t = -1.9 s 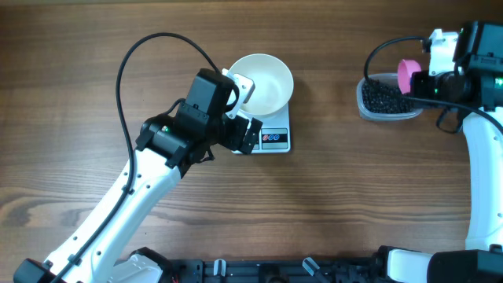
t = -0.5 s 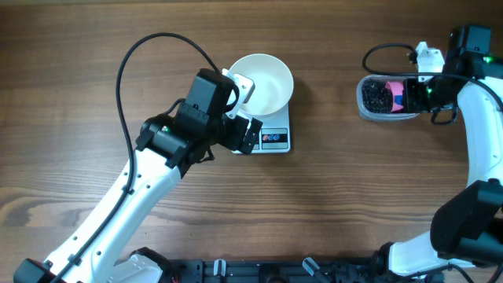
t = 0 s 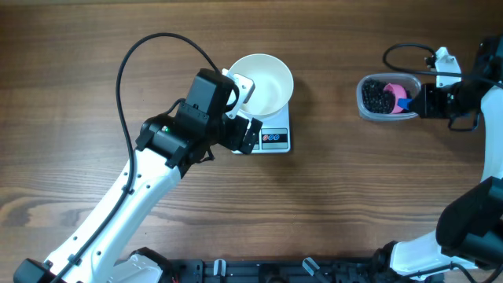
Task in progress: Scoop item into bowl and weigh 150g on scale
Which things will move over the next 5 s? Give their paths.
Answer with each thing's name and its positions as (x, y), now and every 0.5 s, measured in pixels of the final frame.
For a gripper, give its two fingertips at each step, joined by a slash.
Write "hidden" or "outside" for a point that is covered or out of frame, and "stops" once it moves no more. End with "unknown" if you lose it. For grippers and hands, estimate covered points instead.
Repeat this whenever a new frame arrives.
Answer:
pink scoop with blue handle: (399, 100) (395, 98) (394, 98) (395, 97) (395, 97) (395, 97) (394, 96) (393, 96) (393, 95) (396, 93) (399, 88)
right gripper: (409, 104)/(410, 106) (402, 103)/(404, 105) (400, 103)/(402, 105) (401, 103)/(403, 105) (404, 103)/(405, 105) (406, 102)/(406, 105) (406, 101)/(407, 104) (405, 100)/(406, 103) (406, 99)/(407, 102) (416, 100)/(416, 103) (422, 97)/(421, 100)

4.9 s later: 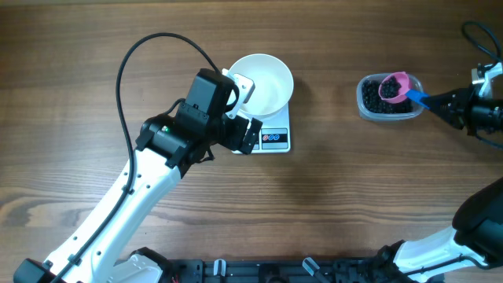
pink scoop with blue handle: (400, 90) (397, 79) (365, 62) (302, 60) (283, 63) (276, 67) (275, 66) (275, 65) (274, 64) (268, 64) (277, 57)
right gripper: (422, 99)/(421, 101) (420, 91)/(419, 94) (392, 75)/(391, 79) (331, 69)/(330, 72) (310, 70)/(310, 73) (301, 73)/(300, 76) (298, 73)/(298, 76) (298, 72)/(297, 75) (297, 72)/(296, 75) (290, 72)/(289, 75) (300, 67)/(299, 70)

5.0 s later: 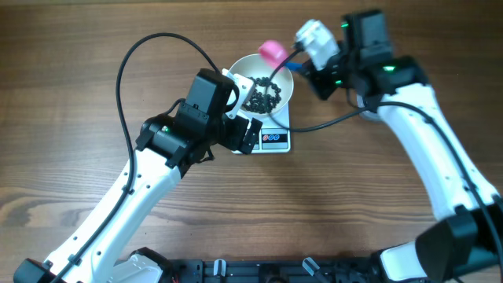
pink scoop with blue handle: (277, 57) (406, 60) (409, 89) (396, 94) (390, 96) (388, 96) (390, 95) (391, 92) (395, 89) (382, 74) (353, 59)
right gripper: (300, 67)/(299, 70) (417, 71)/(417, 74) (416, 93)/(417, 96) (400, 99)/(402, 101) (397, 102)/(398, 105) (395, 101)/(397, 104) (401, 101)/(402, 104) (406, 99)/(406, 101) (414, 98)/(414, 101) (405, 86)/(404, 89) (378, 72)/(377, 75)

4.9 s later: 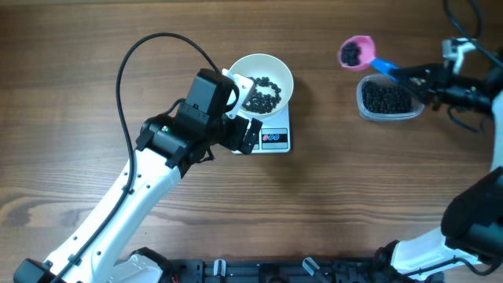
pink scoop with blue handle: (365, 57) (308, 69) (280, 66) (275, 58) (274, 55) (274, 54) (289, 43) (366, 22) (417, 77) (403, 89) (392, 94)
right gripper: (390, 71)/(389, 74) (332, 77)/(331, 80) (304, 74)/(303, 77) (299, 67)/(298, 71) (302, 64)/(301, 68) (303, 63)/(302, 67) (316, 54)/(315, 58) (381, 37)/(380, 40) (423, 84)/(425, 86) (411, 93)/(413, 95) (397, 98)/(399, 101)

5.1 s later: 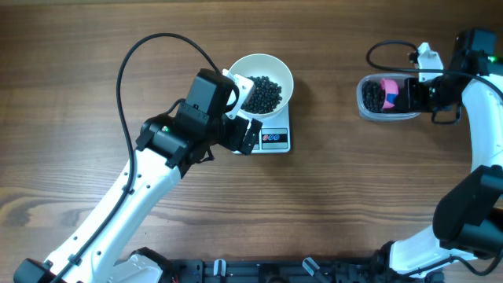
pink scoop with blue handle: (391, 94) (388, 97) (388, 96) (387, 96) (390, 95) (399, 90) (386, 67) (325, 58) (279, 63) (280, 58) (270, 61)
right gripper: (395, 99)/(397, 101) (395, 103)/(397, 105) (396, 103)/(398, 105) (397, 104)/(398, 107) (405, 102)/(404, 106) (419, 99)/(418, 102) (410, 82)/(408, 85) (352, 71)/(351, 74) (304, 73)/(304, 76) (302, 69)/(302, 72) (294, 71)/(294, 75)

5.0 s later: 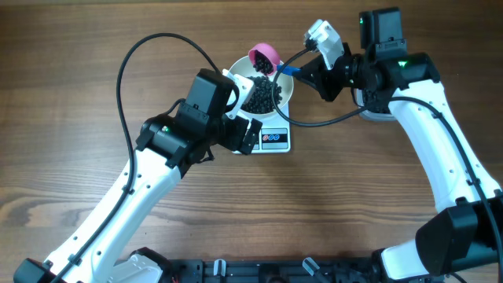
pink scoop with blue handle: (270, 61) (275, 49) (270, 55) (266, 59) (287, 48) (343, 37) (393, 70) (396, 92) (385, 94) stops
right gripper: (294, 72)/(293, 75) (298, 61)/(296, 64) (294, 66)/(292, 69) (291, 68)/(290, 72) (310, 60)/(308, 64) (357, 52)/(356, 55) (395, 81)/(396, 83) (398, 95)/(400, 97) (391, 100)/(393, 103) (400, 101)/(401, 103) (398, 103)/(398, 105)

